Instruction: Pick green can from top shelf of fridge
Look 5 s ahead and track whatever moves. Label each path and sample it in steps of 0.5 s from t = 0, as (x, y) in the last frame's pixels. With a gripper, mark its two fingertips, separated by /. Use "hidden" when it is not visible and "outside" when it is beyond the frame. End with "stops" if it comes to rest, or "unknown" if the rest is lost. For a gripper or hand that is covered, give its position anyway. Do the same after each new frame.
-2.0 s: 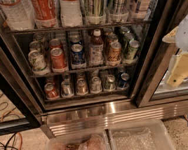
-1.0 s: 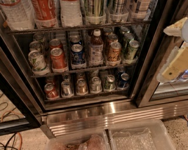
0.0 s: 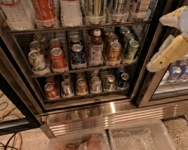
robot gripper: (148, 68)/(160, 20) (133, 67)/(150, 24) (115, 64)/(137, 27) (108, 57)/(133, 19) (105, 55)/(130, 18) (96, 52)/(124, 16) (89, 47)/(121, 14) (87, 44)/(120, 11) (83, 41)/(117, 9) (78, 39)/(113, 9) (74, 36)/(110, 8)

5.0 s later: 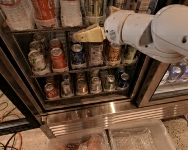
robot gripper: (74, 36)/(110, 8) (72, 33)/(107, 5) (71, 29)/(105, 1) (70, 27)/(104, 2) (72, 23)/(103, 2) (79, 19)/(102, 4) (85, 15)/(101, 5) (85, 12)/(100, 4) (83, 5)/(99, 0) (83, 4)/(99, 0) (84, 7)/(99, 1)

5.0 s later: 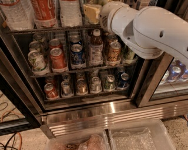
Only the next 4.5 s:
green can: (94, 8) (94, 8) (94, 8) (94, 7) (95, 6) (95, 3) (94, 8) (90, 19) (88, 26) (86, 30)
robot gripper: (84, 7)/(99, 1) (84, 7)/(100, 0) (84, 7)/(100, 1) (85, 7)/(100, 0) (85, 6)/(100, 0) (86, 3)/(102, 0) (85, 12)/(101, 0) (81, 29)/(96, 9) (80, 37)/(94, 14) (79, 42)/(93, 18)

